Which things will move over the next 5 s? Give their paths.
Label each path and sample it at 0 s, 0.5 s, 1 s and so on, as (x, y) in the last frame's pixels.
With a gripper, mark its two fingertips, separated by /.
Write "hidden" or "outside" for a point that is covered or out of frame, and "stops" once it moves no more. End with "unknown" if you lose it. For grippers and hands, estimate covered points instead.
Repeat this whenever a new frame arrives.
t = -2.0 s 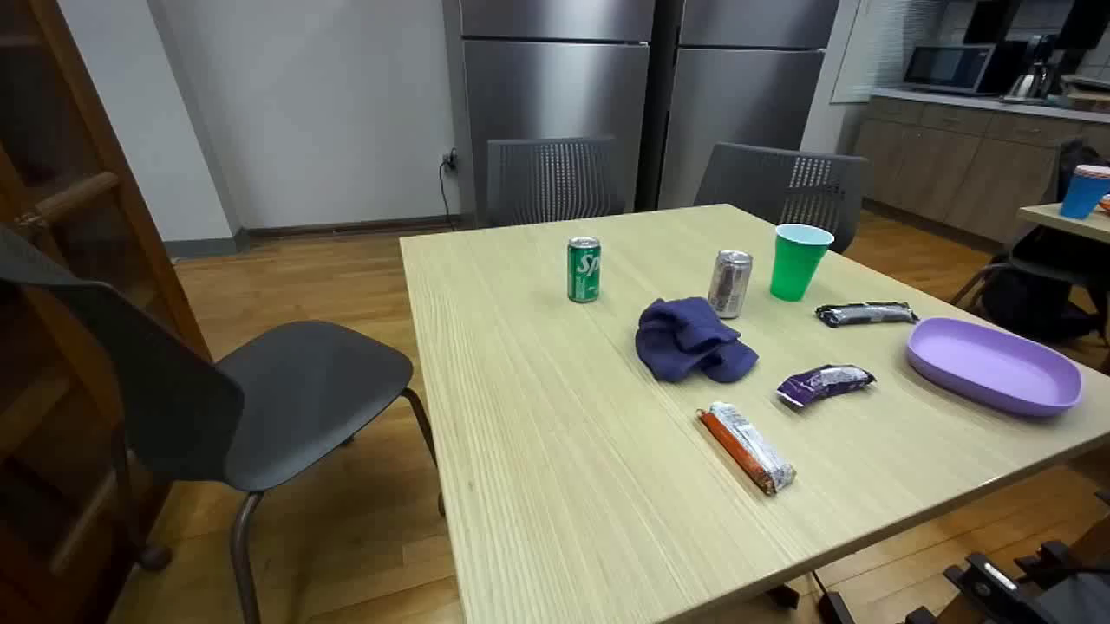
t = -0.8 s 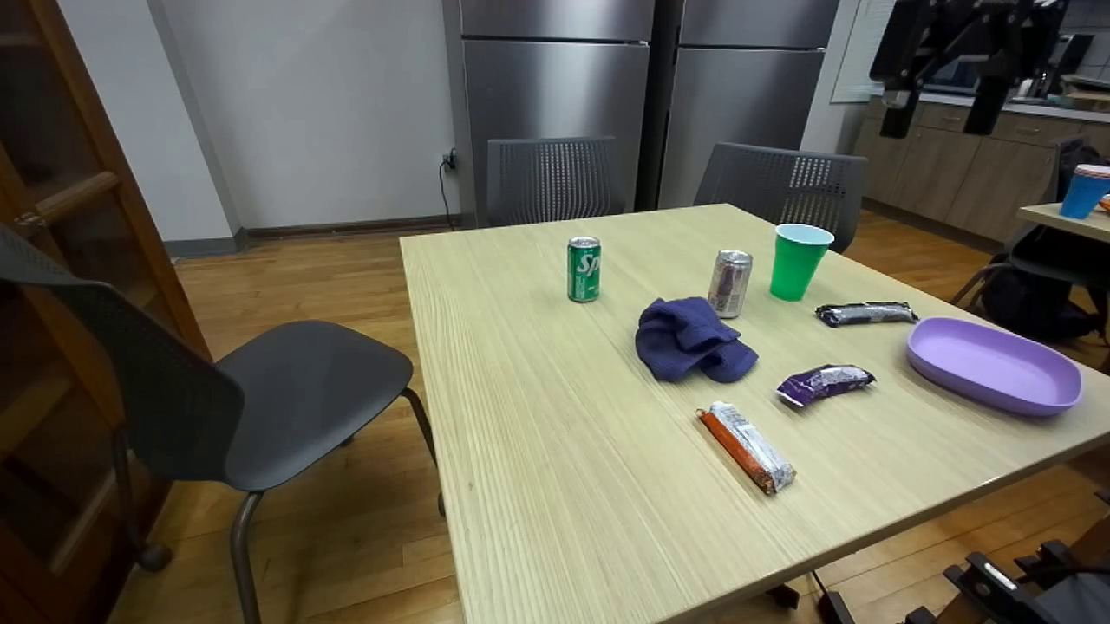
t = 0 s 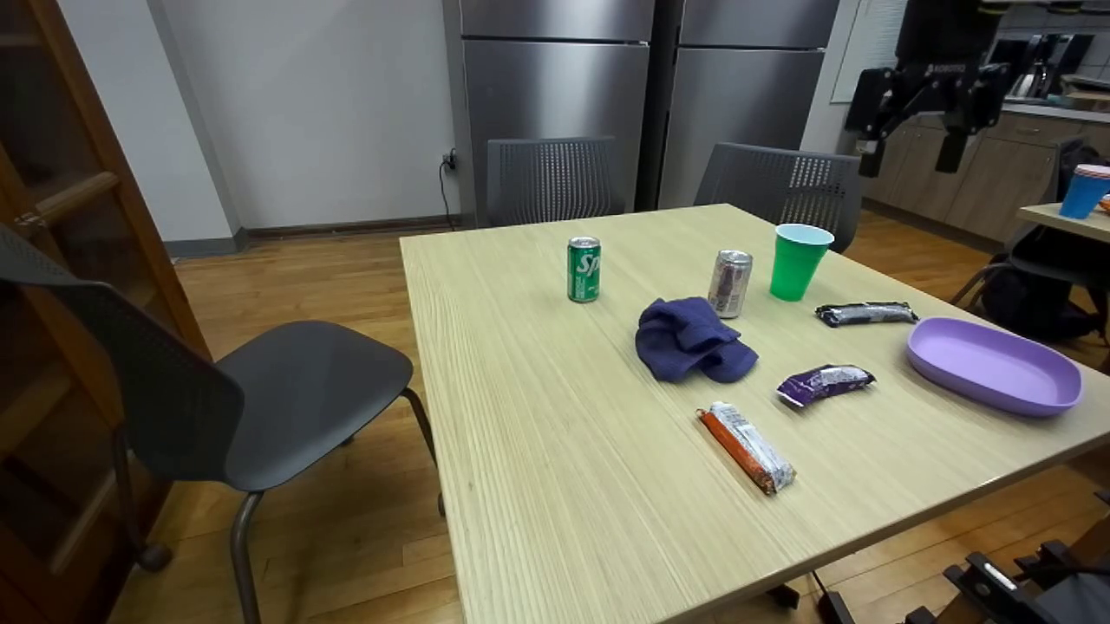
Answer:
gripper: (940, 171)/(872, 177) (938, 194)/(869, 197) (950, 212)/(880, 213) (960, 225)/(887, 226) (951, 236)/(879, 236) (947, 236)/(875, 236) (945, 239)/(873, 239) (925, 260)/(855, 256) (922, 275)/(851, 269) (916, 286)/(849, 278) (915, 296)/(850, 286)

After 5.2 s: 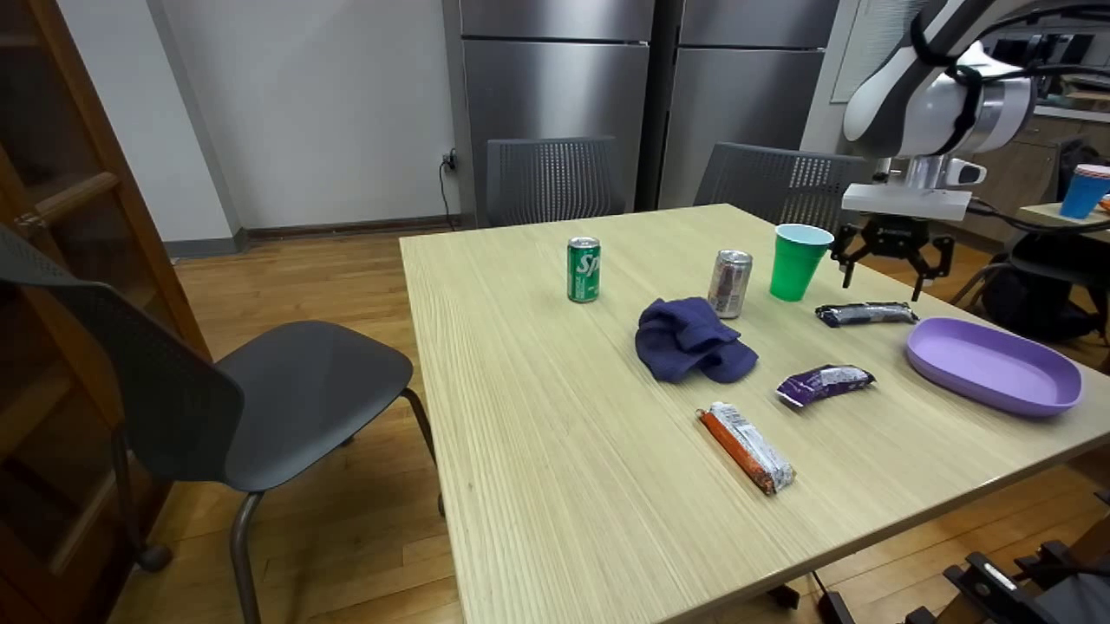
black and silver snack bar: (865, 314) (865, 314) (865, 314) (865, 314) (865, 314) (865, 314) (860, 312) (858, 310) (858, 301) (870, 294) (883, 292)
gripper: (913, 298)/(849, 288) (909, 304)/(848, 292) (905, 308)/(847, 295) (898, 312)/(843, 298) (894, 315)/(840, 301) (891, 316)/(838, 302) (878, 316)/(845, 306) (868, 313)/(855, 309) (868, 304)/(856, 300) (879, 295)/(866, 291) (893, 293)/(879, 289)

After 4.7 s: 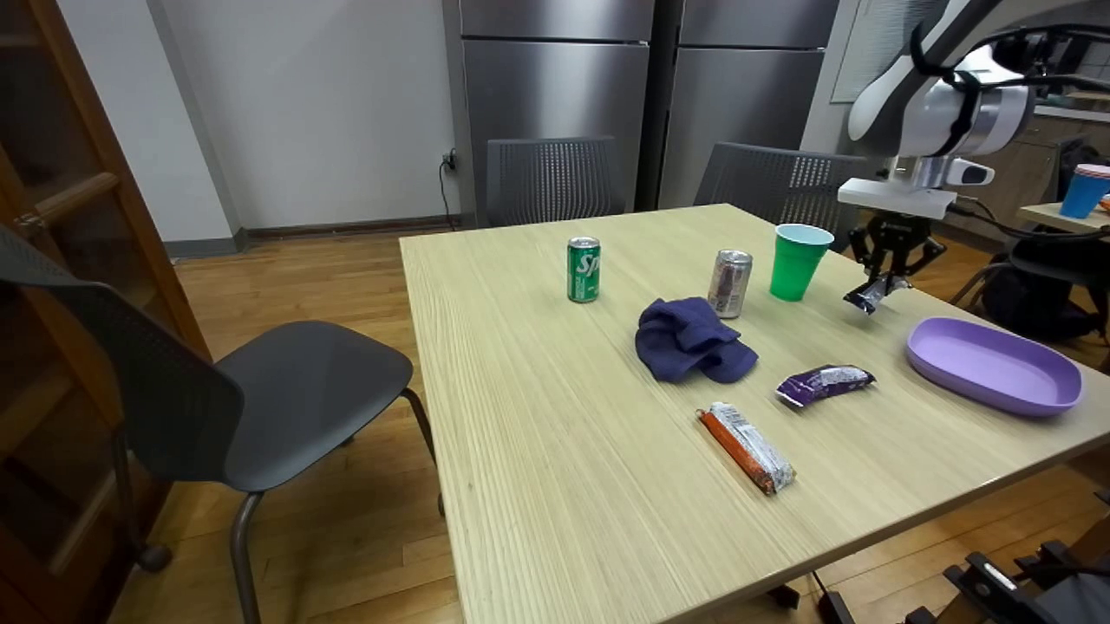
black and silver snack bar: (876, 291) (889, 293) (908, 302) (940, 313) (957, 329) (956, 342) (950, 344) (943, 344) (935, 341) stops
gripper: (886, 294)/(873, 290) (898, 294)/(884, 290) (915, 306)/(899, 303) (949, 316)/(931, 312) (970, 330)/(951, 327) (968, 344)/(949, 341) (958, 347)/(940, 345) (950, 348)/(932, 346) (968, 337)/(912, 330) (975, 311)/(901, 302) (959, 299)/(886, 291)

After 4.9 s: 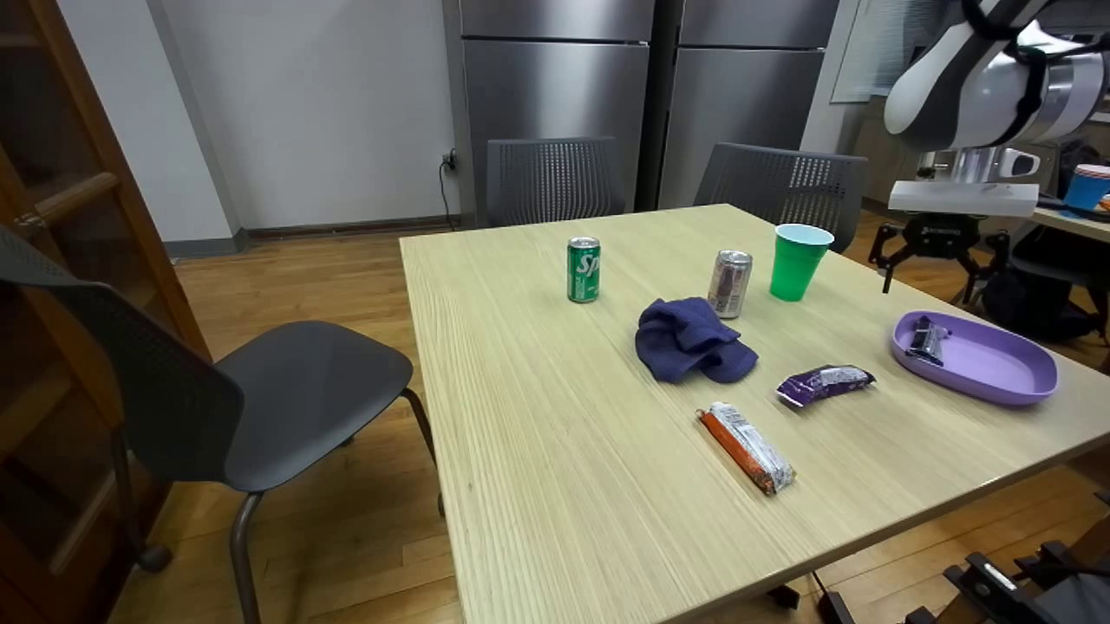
gripper: (962, 301)/(889, 292) (937, 300)/(864, 293) (935, 302)/(861, 295) (933, 308)/(859, 301) (914, 322)/(841, 314) (880, 339)/(808, 324) (858, 360)/(787, 340) (860, 376)/(789, 353) (863, 386)/(793, 360) (867, 391)/(798, 364) (860, 393)/(804, 371)

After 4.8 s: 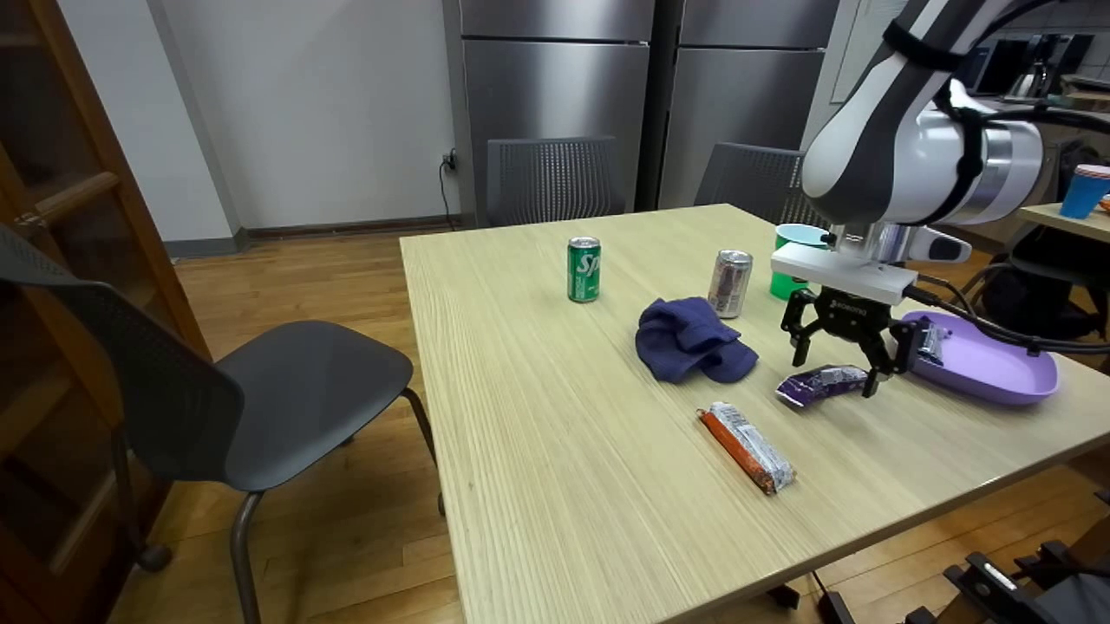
purple snack bar: (824, 385) (826, 386) (827, 387) (837, 360) (846, 333) (894, 319) (944, 318) (976, 322) (974, 331) (968, 342) (966, 348)
gripper: (867, 393)/(800, 366) (847, 392)/(814, 378) (835, 387)/(825, 382) (834, 369)/(825, 365) (853, 335)/(843, 331) (899, 320)/(889, 316) (954, 319)/(943, 315) (985, 322)/(974, 318) (981, 332)/(970, 328) (977, 342)/(966, 339) (977, 346)/(961, 341)

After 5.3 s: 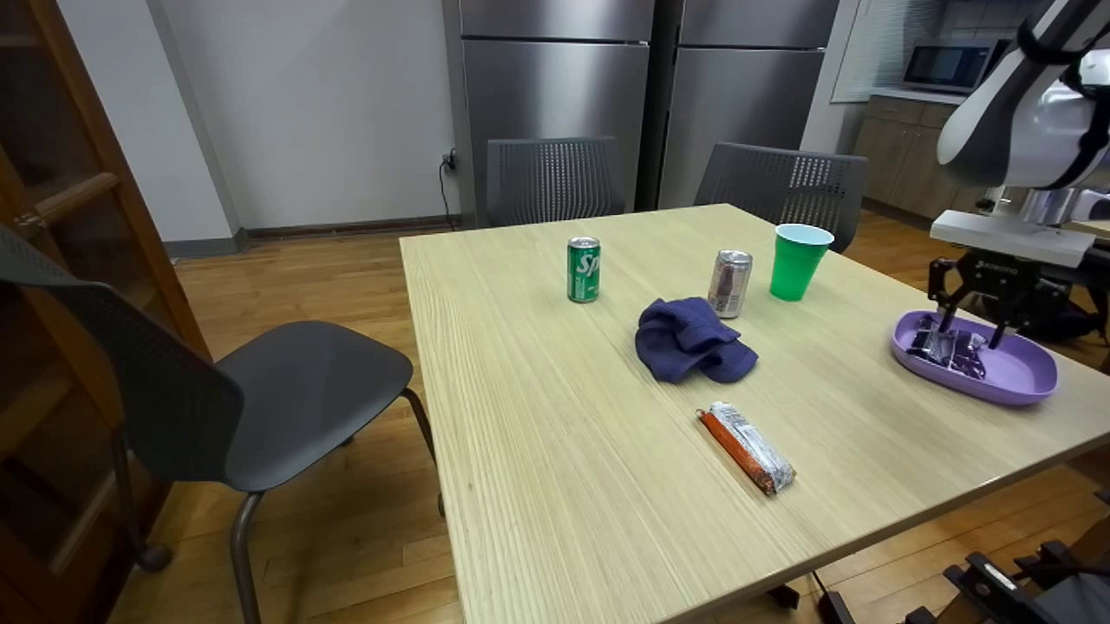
gripper: (992, 345)/(947, 332) (1010, 331)/(934, 310) (998, 322)/(922, 301) (975, 317)/(898, 296) (954, 327)/(876, 306) (936, 334)/(857, 315) (908, 340)/(830, 324) (866, 348)/(789, 340) (818, 363)/(744, 363) (803, 370)/(730, 374) (795, 376)/(725, 384)

